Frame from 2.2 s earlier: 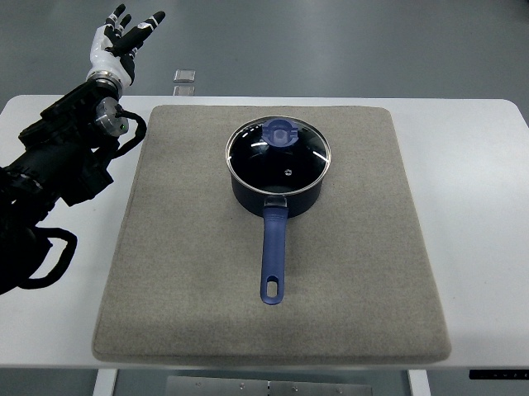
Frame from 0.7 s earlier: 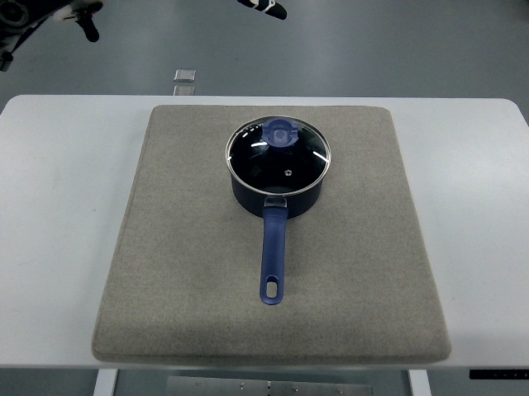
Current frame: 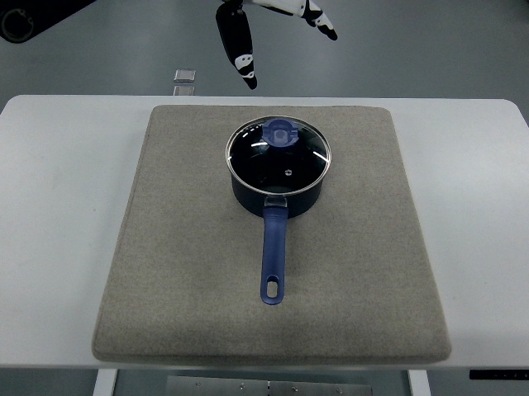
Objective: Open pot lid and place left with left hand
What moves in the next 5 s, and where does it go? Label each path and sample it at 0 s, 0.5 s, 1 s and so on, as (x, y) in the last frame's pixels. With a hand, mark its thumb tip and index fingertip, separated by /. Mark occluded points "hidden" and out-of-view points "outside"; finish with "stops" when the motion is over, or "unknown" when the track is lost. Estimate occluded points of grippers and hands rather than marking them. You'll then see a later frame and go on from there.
left robot hand: (253, 86)/(335, 38) (248, 108)/(327, 74) (243, 131)/(320, 110) (234, 144)/(309, 130) (231, 147)/(303, 129) (231, 151)/(302, 130) (232, 150)/(304, 132) (233, 147)/(306, 131) (234, 144)/(308, 129) (235, 142)/(311, 126) (236, 141)/(311, 125)

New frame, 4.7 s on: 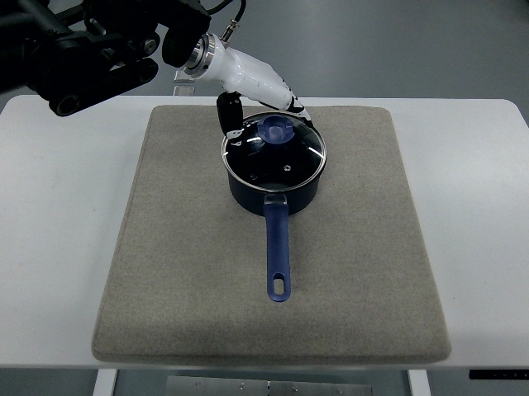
glass lid with blue knob: (274, 152) (274, 152) (274, 152) (274, 152) (274, 152) (274, 152) (274, 152) (274, 152) (274, 152) (267, 153) (264, 155)
left robot hand: (236, 140)/(312, 125) (236, 141)/(310, 125) (242, 144)/(315, 127) (251, 148)/(320, 132) (246, 151)/(315, 137) (246, 150)/(315, 136) (243, 151)/(312, 137) (241, 149)/(307, 135) (244, 141)/(302, 130) (247, 143)/(289, 134) (249, 143)/(289, 136)

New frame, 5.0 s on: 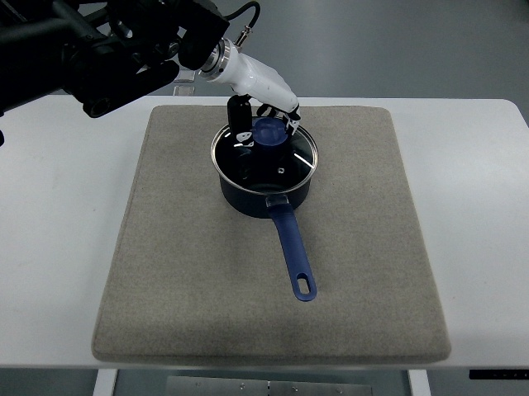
glass lid with blue knob: (264, 155) (244, 129) (224, 103) (191, 102) (149, 118) (139, 142) (150, 163) (165, 171) (170, 169) (170, 172) (169, 174)
left robot hand: (249, 144)/(289, 136) (230, 120)/(266, 111) (211, 97)/(243, 86) (179, 98)/(207, 85) (137, 116)/(164, 101) (126, 139)/(152, 125) (137, 160)/(163, 147) (152, 168)/(178, 157) (158, 167)/(183, 155) (158, 170)/(183, 158) (158, 174)/(193, 152)

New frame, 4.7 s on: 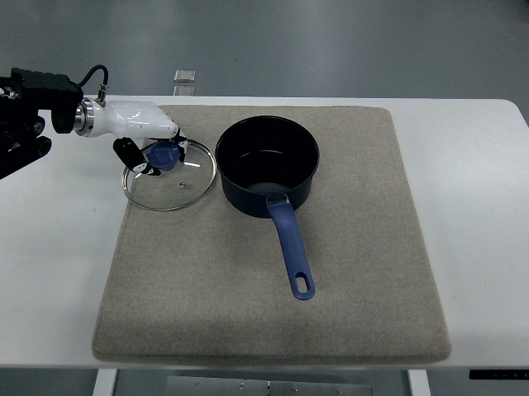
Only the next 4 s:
left robot hand: (157, 172)/(182, 161) (158, 174)/(199, 147) (163, 168)/(217, 124) (185, 130)/(235, 65) outside outside outside (96, 2)/(73, 0) (108, 14)/(98, 1)

